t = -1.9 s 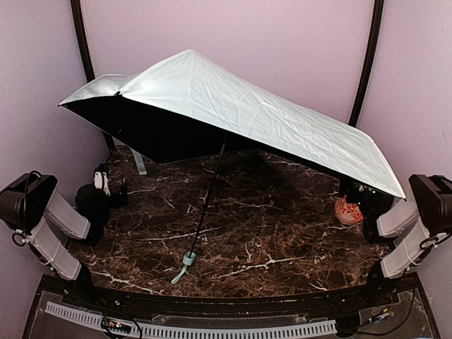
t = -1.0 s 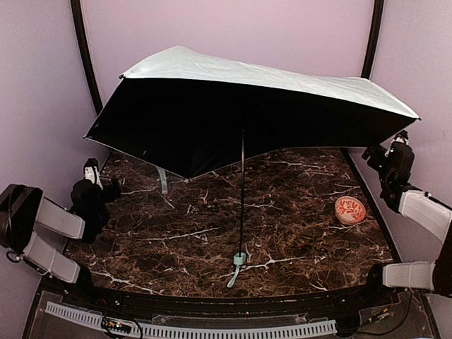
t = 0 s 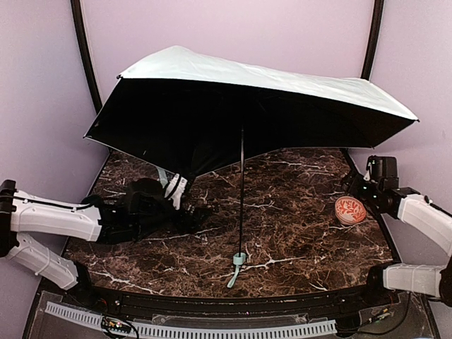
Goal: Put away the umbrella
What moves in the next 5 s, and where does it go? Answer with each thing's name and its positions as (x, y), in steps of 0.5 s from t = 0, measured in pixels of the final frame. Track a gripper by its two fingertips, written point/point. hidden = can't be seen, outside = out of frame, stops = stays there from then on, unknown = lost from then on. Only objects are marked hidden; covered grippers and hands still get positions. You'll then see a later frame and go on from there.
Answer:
mint green umbrella: (239, 120) (244, 121) (249, 119) (244, 119) (242, 121) (240, 130) (238, 142) (237, 153) (232, 143) (236, 146) (233, 157)
left gripper: (212, 210)/(205, 208) (238, 214)/(233, 209) (260, 218)/(256, 211) (261, 218)/(258, 213) (260, 218)/(257, 213) (254, 219)/(251, 214) (246, 221)/(243, 216) (238, 222)/(236, 217) (236, 224)/(234, 218) (234, 220)/(231, 215) (234, 221)/(231, 216)
right gripper: (341, 184)/(349, 173) (312, 170)/(318, 161) (276, 144)/(280, 139) (253, 118)/(258, 111) (247, 118)/(250, 111) (246, 126)/(249, 120) (246, 136)/(250, 130) (247, 146)/(251, 141) (260, 157)/(264, 151) (264, 172)/(267, 167) (264, 153)/(266, 148)

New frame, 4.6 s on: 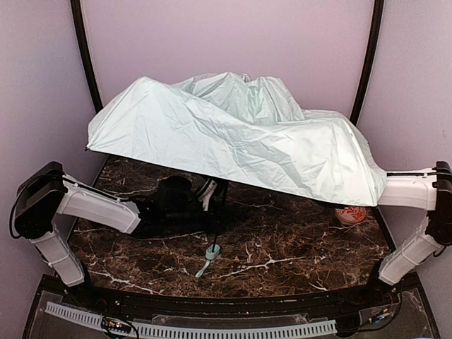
mint green umbrella: (237, 147) (231, 161) (225, 174) (219, 181) (218, 182) (218, 180) (230, 146) (249, 108) (248, 122) (238, 143) (232, 152)
left gripper: (234, 219)/(231, 214) (234, 222)/(230, 216) (234, 225)/(230, 219) (228, 230)/(222, 222) (209, 179)/(205, 175) (201, 184)/(196, 180) (183, 172)/(180, 168) (177, 167)/(172, 161) (207, 193)/(201, 187) (224, 205)/(218, 199) (196, 171)/(191, 167)
right gripper: (265, 177)/(268, 171) (263, 145)/(266, 140) (261, 113)/(264, 109) (265, 109)/(269, 105) (256, 184)/(261, 178) (259, 216)/(267, 213) (270, 178)/(274, 175) (292, 135)/(295, 132) (297, 144)/(300, 140) (277, 163)/(280, 159) (273, 168)/(276, 164)

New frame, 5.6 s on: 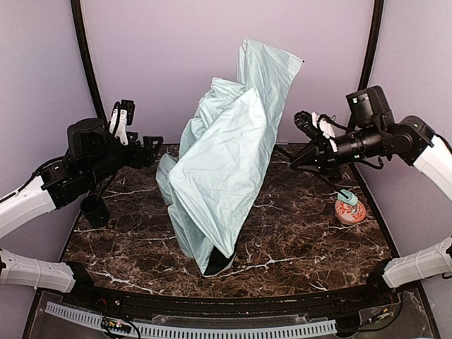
mint green umbrella: (230, 162) (223, 165) (209, 192) (206, 220) (210, 225) (213, 230) (214, 233) (217, 234) (229, 230) (240, 219) (240, 219)
left gripper: (163, 141)/(158, 138) (187, 189)/(183, 183) (198, 205)/(194, 199) (201, 222)/(198, 216) (198, 248)/(192, 242) (195, 274)/(187, 268) (204, 284)/(196, 277) (221, 274)/(216, 269) (241, 237)/(237, 232) (242, 207)/(238, 201) (241, 207)/(237, 201)
right gripper: (290, 167)/(292, 163) (280, 165)/(283, 162) (259, 199)/(262, 196) (252, 221)/(256, 218) (240, 209)/(246, 209) (228, 196)/(236, 199) (223, 196)/(230, 200) (224, 203)/(229, 207) (232, 198)/(237, 200) (250, 169)/(256, 172) (267, 194)/(271, 199)

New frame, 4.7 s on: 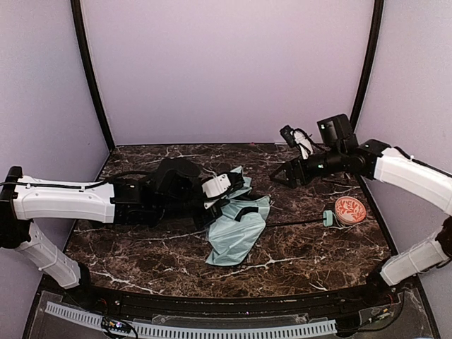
mint green umbrella: (240, 219) (240, 219) (240, 222) (244, 213) (248, 200) (252, 184) (255, 176) (254, 170) (250, 191) (248, 202) (244, 203)
left gripper: (242, 207)/(237, 201) (240, 207)/(236, 201) (232, 207)/(227, 202) (219, 208)/(214, 205) (232, 241)/(227, 237) (247, 244)/(241, 239) (245, 255)/(240, 248) (249, 228)/(243, 223) (252, 195)/(247, 190) (251, 185)/(246, 180) (242, 196)/(237, 191)
right gripper: (270, 177)/(275, 181) (264, 209)/(268, 216) (262, 201)/(264, 206) (257, 158)/(259, 162) (250, 130)/(252, 134) (244, 102)/(246, 106) (249, 85)/(251, 89) (251, 89)/(253, 93) (237, 99)/(239, 102) (233, 123)/(235, 126) (239, 170)/(242, 173)

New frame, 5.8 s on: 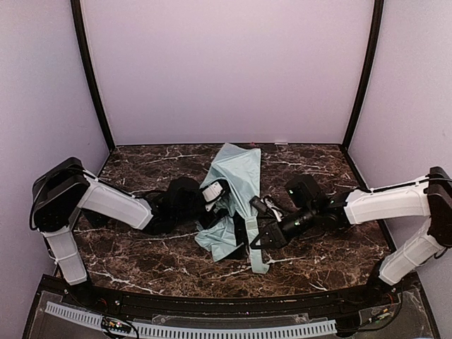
mint green umbrella: (238, 205) (235, 206) (233, 207) (231, 208) (230, 208) (229, 210) (229, 209) (228, 208) (227, 208) (229, 209) (232, 210)
left gripper: (229, 213)/(223, 209) (226, 222)/(219, 211) (223, 232)/(214, 212) (219, 234)/(210, 210) (216, 224)/(211, 207) (216, 204)/(214, 201) (211, 177)/(208, 175) (196, 165)/(193, 162) (185, 159)/(182, 156) (185, 165)/(182, 162) (181, 164)/(178, 161)
right gripper: (250, 245)/(253, 248) (235, 227)/(238, 230) (221, 209)/(223, 213) (212, 199)/(214, 203) (211, 199)/(213, 203) (218, 199)/(221, 203) (232, 200)/(235, 207) (234, 181)/(237, 188) (238, 169)/(241, 175) (251, 180)/(254, 183) (267, 203)/(271, 206)

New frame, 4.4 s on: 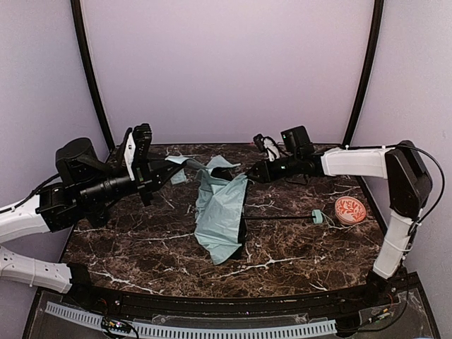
mint green umbrella: (227, 208) (232, 210) (233, 211) (234, 212) (234, 210) (228, 171) (248, 125) (249, 148) (235, 191) (228, 213) (222, 233)
left gripper: (186, 165)/(183, 162) (183, 164)/(180, 161) (177, 162)/(174, 159) (174, 159)/(171, 156) (177, 166)/(174, 162) (179, 191)/(176, 188) (192, 208)/(187, 205) (203, 207)/(199, 202) (198, 200)/(194, 195) (194, 186)/(189, 182) (190, 171)/(184, 167)
right gripper: (244, 173)/(247, 177) (266, 198)/(270, 201) (273, 211)/(279, 214) (283, 198)/(296, 205) (280, 214)/(286, 216) (278, 190)/(282, 193) (293, 150)/(295, 154) (296, 174)/(298, 178) (286, 215)/(289, 219) (278, 235)/(282, 239) (271, 253)/(275, 256)

